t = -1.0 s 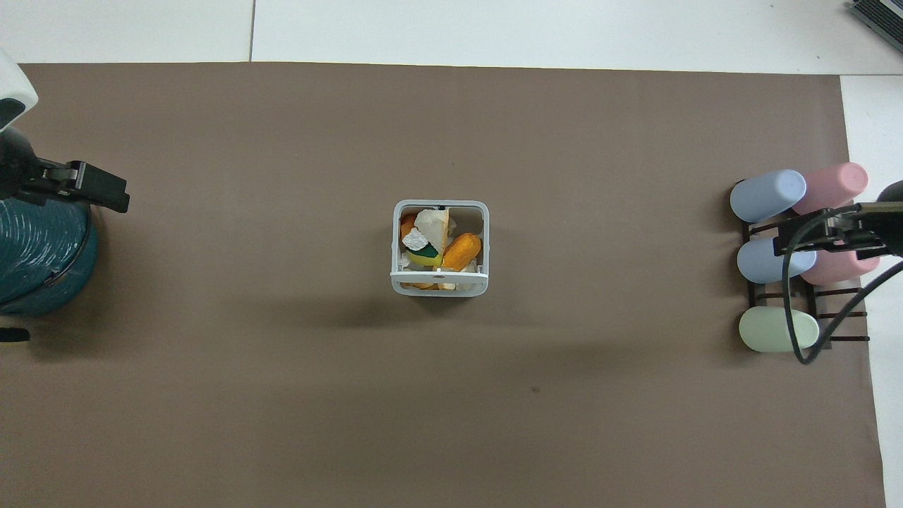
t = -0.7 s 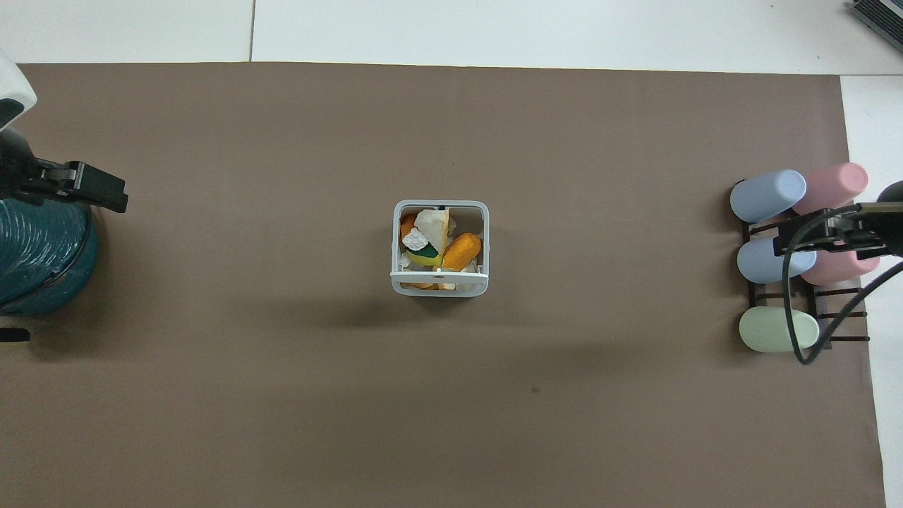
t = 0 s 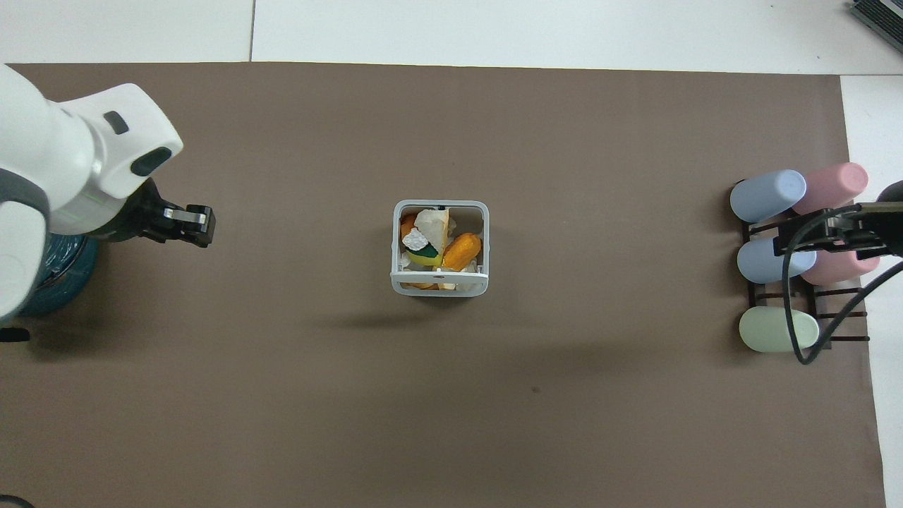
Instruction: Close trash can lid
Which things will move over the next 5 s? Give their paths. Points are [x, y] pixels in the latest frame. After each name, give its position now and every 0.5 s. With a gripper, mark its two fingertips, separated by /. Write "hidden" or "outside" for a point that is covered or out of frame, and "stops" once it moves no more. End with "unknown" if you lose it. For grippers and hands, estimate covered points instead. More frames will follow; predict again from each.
white trash can lid: [440, 279] [440, 279] [440, 279] [440, 278] [440, 260] [440, 253] stops
robot's left gripper: [203, 234]/[158, 230] [296, 279]/[295, 279] [373, 300]/[372, 300] [410, 280]/[409, 280] [428, 250]/[427, 250] [434, 233]/[433, 233] [438, 224]/[437, 224] [442, 222]/[442, 222] [443, 222]/[443, 223] [438, 212]/[438, 212] [348, 182]/[348, 182]

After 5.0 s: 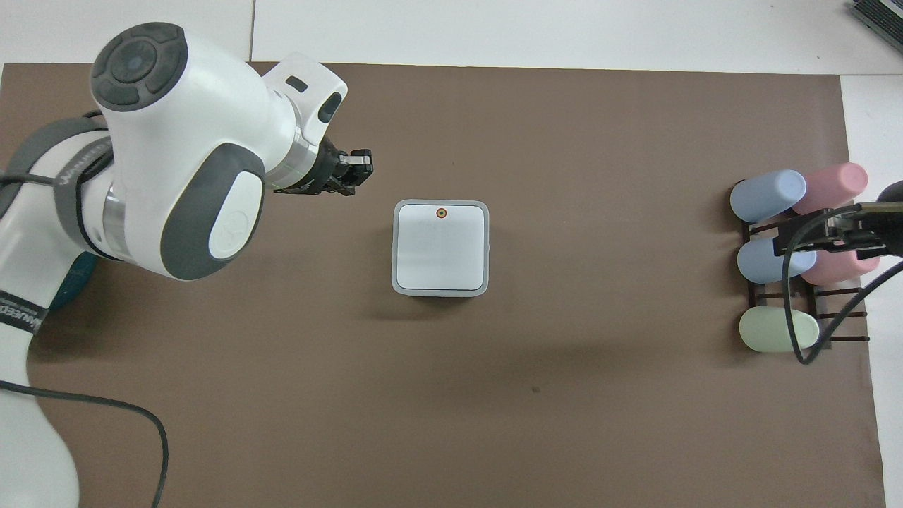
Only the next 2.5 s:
robot's left gripper: [348, 182]/[348, 182] [209, 181]/[208, 181] [106, 198]/[105, 198] [92, 201]/[71, 199] [111, 188]/[33, 180] [114, 185]/[36, 177]

